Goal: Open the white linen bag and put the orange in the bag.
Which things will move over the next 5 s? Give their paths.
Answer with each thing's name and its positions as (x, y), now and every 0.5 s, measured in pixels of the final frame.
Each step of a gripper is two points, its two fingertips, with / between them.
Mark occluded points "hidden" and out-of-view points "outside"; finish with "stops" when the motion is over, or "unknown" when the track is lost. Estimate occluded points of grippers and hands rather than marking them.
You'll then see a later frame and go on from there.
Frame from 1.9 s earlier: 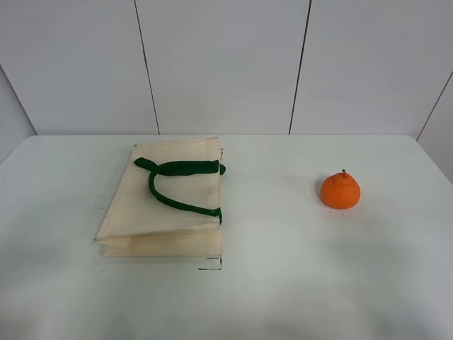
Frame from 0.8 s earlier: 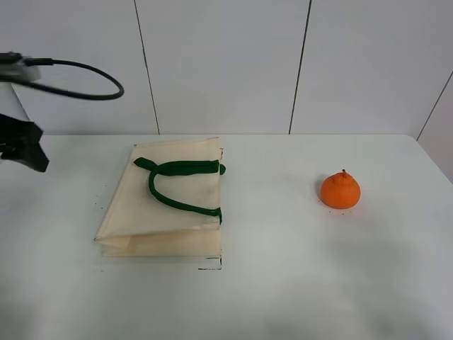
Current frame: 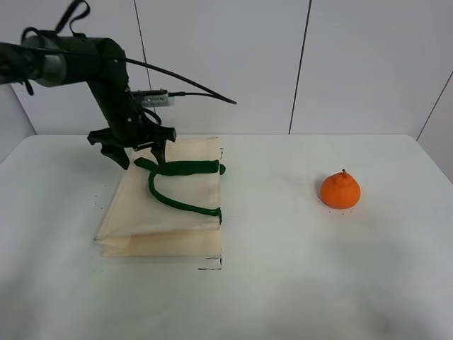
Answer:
white linen bag with green handles: (167, 200) (167, 200) (166, 199) (163, 197) (163, 181) (170, 175) (171, 174) (171, 174) (171, 174) (171, 174) (168, 171)
orange: (340, 191) (340, 191) (340, 191) (340, 191) (340, 191) (340, 191) (340, 191) (341, 191) (343, 189) (332, 148) (279, 86)
left gripper: (126, 169)/(162, 166) (139, 191)/(171, 190) (145, 188)/(159, 187) (143, 143)/(148, 143) (137, 68)/(143, 67) (135, 53)/(142, 52) (134, 52)/(142, 52) (134, 52)/(142, 52) (134, 52)/(142, 52) (134, 52)/(142, 52) (131, 44)/(138, 43)
right gripper: outside outside outside outside outside (391, 185)/(452, 184) (341, 172)/(389, 169) (326, 183)/(370, 178) (318, 195)/(362, 188) (323, 148)/(345, 142) (272, 85)/(290, 85)

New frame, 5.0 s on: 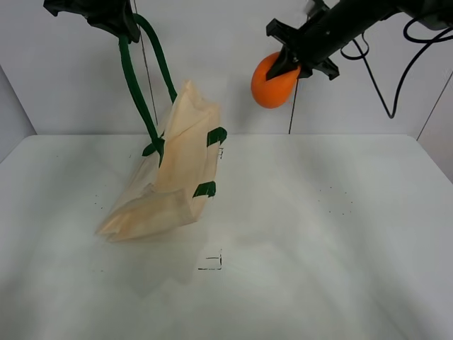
white linen bag with green handles: (168, 171) (169, 172) (169, 172) (176, 173) (176, 174) (176, 174) (176, 174) (176, 174) (176, 174) (177, 174) (180, 186)
orange: (274, 81) (199, 132) (190, 145) (173, 177) (171, 181) (171, 181) (171, 181) (171, 181) (171, 181) (171, 182) hidden
left gripper: (130, 43)/(137, 42) (130, 43)/(137, 42) (130, 43)/(137, 42) (131, 44)/(138, 43) (131, 44)/(138, 43) (131, 44)/(138, 43) (131, 44)/(138, 43) (131, 44)/(138, 43) (131, 44)/(138, 43) (132, 47)/(139, 45) (165, 111)/(172, 110)
right gripper: (267, 79)/(285, 80) (193, 131)/(209, 131) (180, 146)/(200, 144) (209, 147)/(248, 141) (273, 136)/(314, 130) (320, 129)/(362, 128) (343, 139)/(390, 140) (395, 186)/(452, 186) outside outside outside

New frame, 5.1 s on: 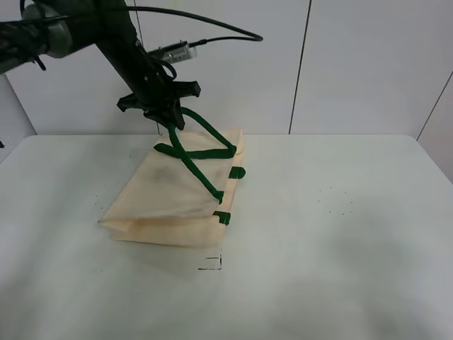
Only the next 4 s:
left gripper: (176, 130)/(182, 129) (153, 144)/(185, 142) (112, 141)/(145, 140) (72, 148)/(109, 144) (50, 163)/(91, 159) (0, 193)/(47, 192) outside outside outside

